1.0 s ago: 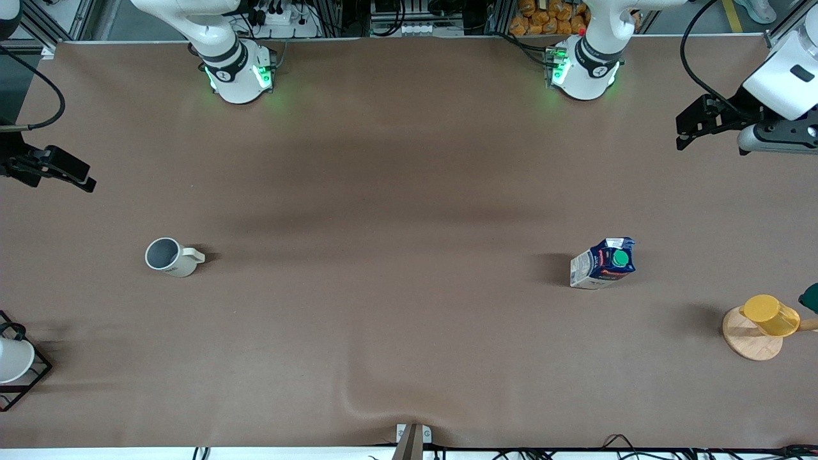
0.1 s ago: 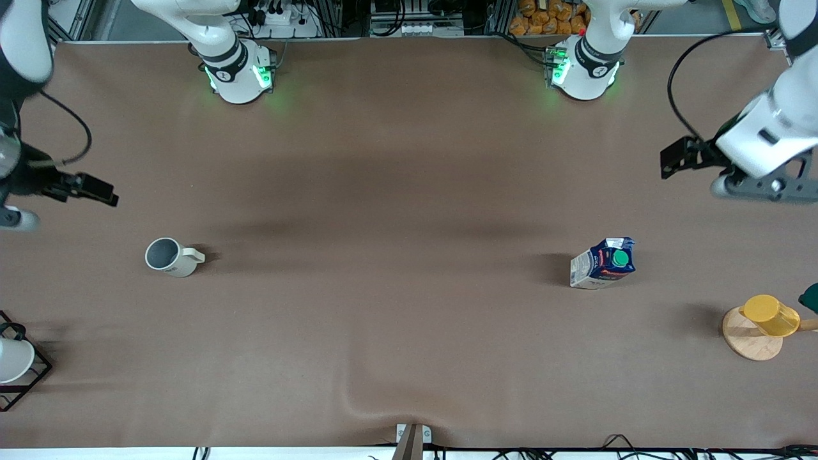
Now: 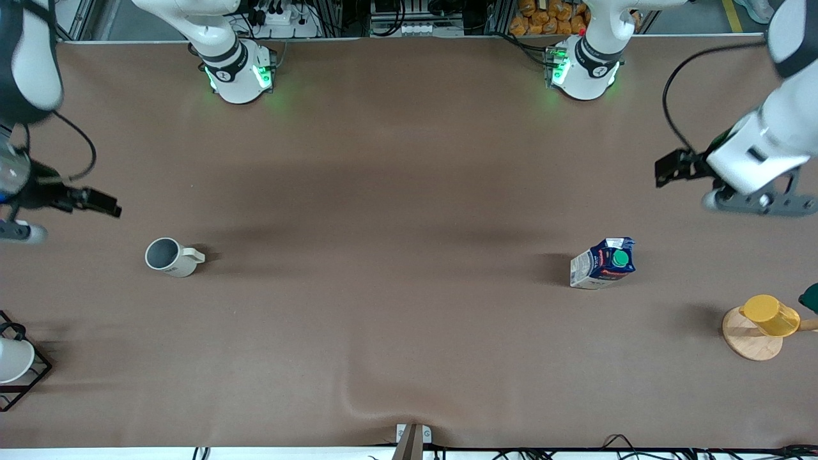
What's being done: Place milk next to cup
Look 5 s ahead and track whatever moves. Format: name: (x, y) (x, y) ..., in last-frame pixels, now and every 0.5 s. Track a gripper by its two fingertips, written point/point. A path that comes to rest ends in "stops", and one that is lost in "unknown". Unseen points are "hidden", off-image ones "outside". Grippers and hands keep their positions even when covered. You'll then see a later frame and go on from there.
grey mug: (173, 257) (173, 257) (173, 257) (181, 250) (208, 234) (302, 234) (382, 247) (419, 255) stops
blue and white milk carton: (602, 263) (602, 263) (602, 263) (602, 263) (602, 263) (601, 263) (598, 259) (583, 253) (552, 242) (497, 216) (437, 187)
robot's left gripper: (659, 183)/(712, 187) (628, 221)/(674, 226) (616, 237)/(659, 241) (604, 248)/(645, 252) (598, 252)/(638, 256) (604, 258)/(623, 259) (615, 257)/(629, 258) (584, 245)/(598, 245) (560, 236)/(574, 235) (494, 201)/(507, 199) (433, 175)/(446, 172)
robot's right gripper: (73, 208)/(117, 212) (115, 234)/(150, 237) (138, 249)/(162, 249) (152, 247)/(153, 247) (179, 228)/(181, 228) (286, 222)/(287, 222) (391, 233)/(392, 234) (407, 242)/(410, 245) (350, 218)/(374, 240) (209, 219)/(250, 236) (109, 236)/(149, 241)

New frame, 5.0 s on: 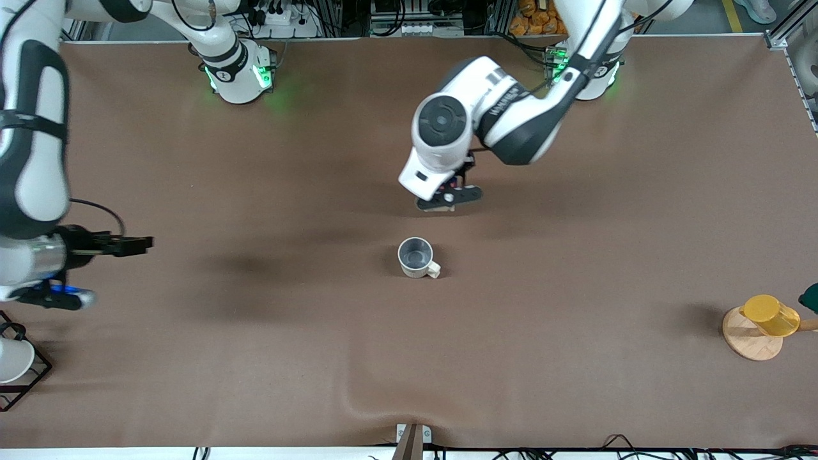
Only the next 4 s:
blue and white milk carton: (437, 187) (424, 196) (422, 207) (424, 215) stops
robot's left gripper: (433, 175)/(446, 172) (418, 185)/(430, 182) (416, 197)/(428, 195) (416, 207)/(429, 205) (409, 211)/(434, 207) (403, 201)/(443, 195) (477, 225)/(521, 215) (600, 225)/(650, 221) (670, 168)/(726, 169)
robot's right gripper: (109, 236)/(149, 241) (94, 220)/(135, 227) (97, 147)/(141, 155) (32, 152)/(79, 163) (35, 170)/(82, 182) (26, 165)/(73, 178) (27, 165)/(74, 178) (30, 162)/(77, 175) (36, 162)/(82, 174)

